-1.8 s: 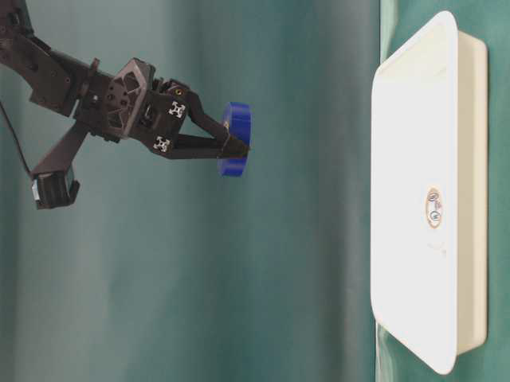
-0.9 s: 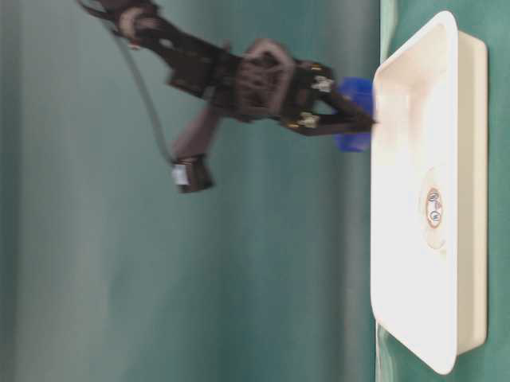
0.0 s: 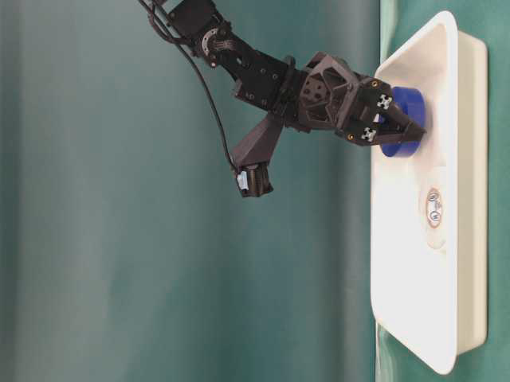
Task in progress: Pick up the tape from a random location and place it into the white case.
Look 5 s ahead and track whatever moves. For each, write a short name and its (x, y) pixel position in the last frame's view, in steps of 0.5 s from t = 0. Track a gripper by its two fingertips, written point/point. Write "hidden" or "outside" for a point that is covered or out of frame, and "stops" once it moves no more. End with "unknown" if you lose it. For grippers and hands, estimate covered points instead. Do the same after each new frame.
blue tape roll: (402, 122) (416, 124) stops
right gripper: (425, 133)/(417, 128) (434, 140)/(414, 130) (337, 132)/(327, 130) (286, 122)/(280, 121) (292, 142)/(284, 144) (308, 153)/(289, 161) (276, 90)/(249, 110) (234, 14)/(217, 46) outside outside outside

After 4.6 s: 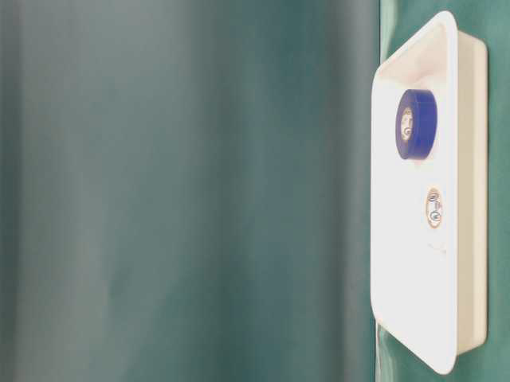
left gripper: outside outside outside outside (286, 199)/(273, 182) (280, 66)/(270, 60) outside outside outside outside outside

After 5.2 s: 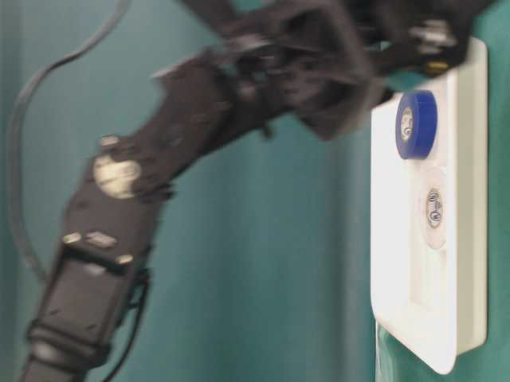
green tape roll: hidden hidden hidden hidden hidden hidden (384, 24) (327, 20) (234, 15) (144, 10) (156, 26)

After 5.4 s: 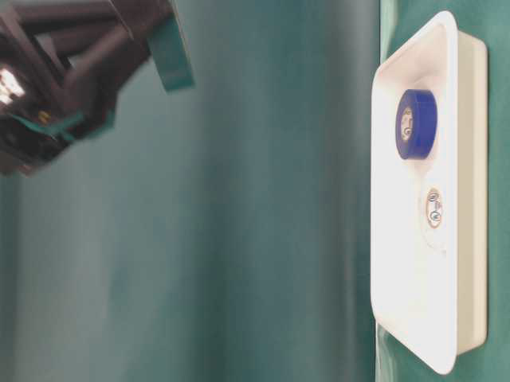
green tape roll: (166, 38) (189, 127) (208, 182) (225, 235) (231, 267) (234, 266) (305, 266) (384, 272) (414, 274) (425, 274) (428, 277)
left gripper: (171, 6)/(168, 16) (197, 108)/(193, 113) (216, 165)/(212, 170) (234, 221)/(230, 225) (241, 252)/(237, 256) (244, 252)/(240, 256) (320, 253)/(314, 256) (403, 258)/(396, 261) (426, 262)/(418, 264) (432, 261)/(419, 263) (413, 256)/(397, 260)

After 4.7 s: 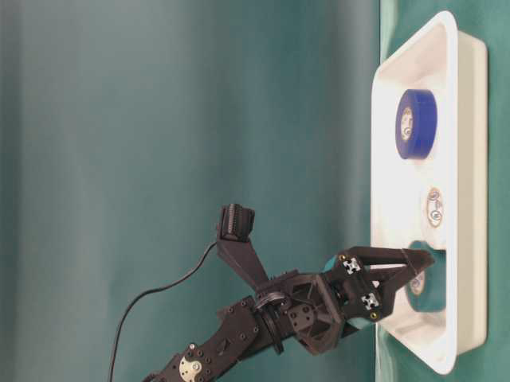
left gripper: (434, 259)/(416, 262) (393, 252)/(378, 258) (296, 240)/(284, 259) (294, 240)/(284, 246) (292, 240)/(284, 233) (284, 244)/(275, 233) (254, 299)/(244, 279) (215, 377)/(215, 349) (241, 380)/(233, 376) outside outside

